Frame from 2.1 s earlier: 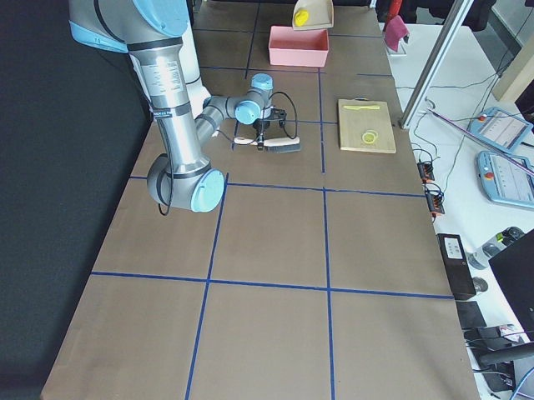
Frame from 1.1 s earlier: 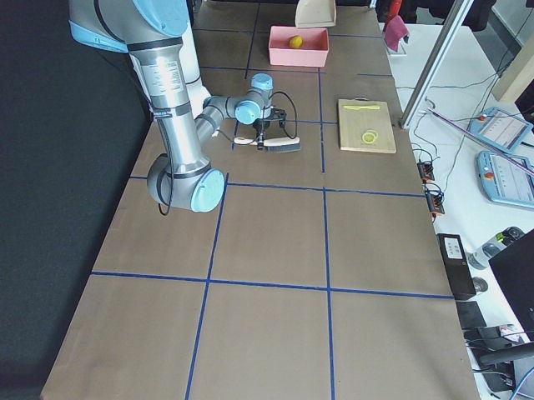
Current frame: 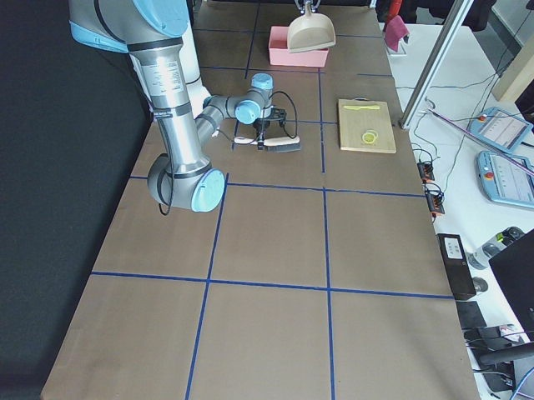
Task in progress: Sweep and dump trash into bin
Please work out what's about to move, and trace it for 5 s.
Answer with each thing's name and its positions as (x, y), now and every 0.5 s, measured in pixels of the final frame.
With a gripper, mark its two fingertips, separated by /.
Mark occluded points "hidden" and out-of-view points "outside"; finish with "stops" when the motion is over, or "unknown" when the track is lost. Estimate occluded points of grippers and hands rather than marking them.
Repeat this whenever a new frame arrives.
beige dustpan: (310, 31) (298, 51) (285, 72) (283, 85) (280, 93) (276, 100) stops
robot's left gripper: (311, 18)/(305, 19) (297, 42)/(291, 42) (288, 60)/(282, 59) (286, 80)/(280, 80) (280, 89)/(274, 89) (280, 92)/(274, 91) (287, 88)/(270, 87) (285, 72)/(268, 72) (298, 53)/(281, 55) (315, 23)/(301, 30) outside/(304, 5)

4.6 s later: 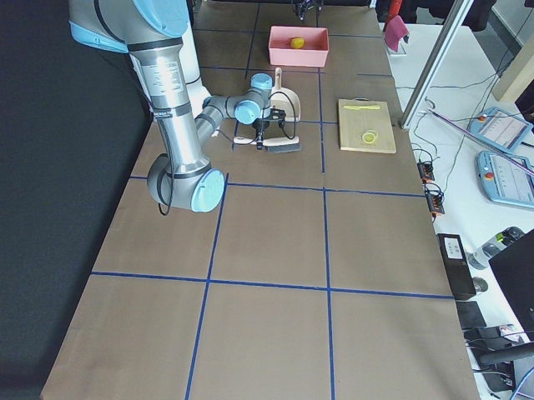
beige hand brush with dark bristles: (270, 144) (271, 144) (272, 143) (276, 146) (285, 171) (285, 199) (276, 232) (269, 246) (264, 246) (260, 244) hidden
robot's left gripper: (317, 15)/(304, 23) outside/(302, 0) outside stops
robot's right gripper: (259, 146)/(259, 150) (259, 146)/(259, 149) (259, 145)/(259, 149) (265, 144)/(265, 148) (273, 166)/(274, 170) (274, 209)/(276, 214) (258, 243)/(259, 249) (258, 246)/(257, 252) (253, 245)/(252, 252) (255, 231)/(254, 250) (255, 231)/(256, 256)

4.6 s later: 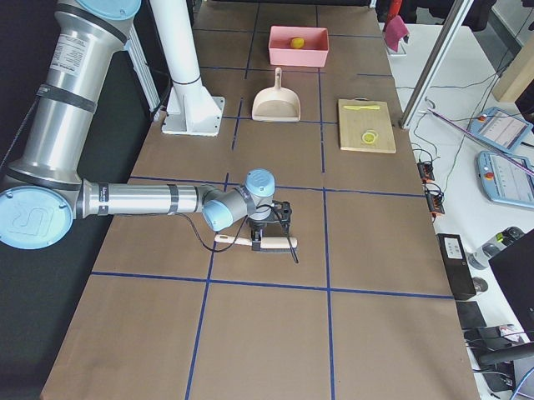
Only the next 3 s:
robot's right gripper: (256, 226)/(256, 248) (254, 237)/(256, 263) (254, 258)/(257, 287) (254, 264)/(254, 294) stops

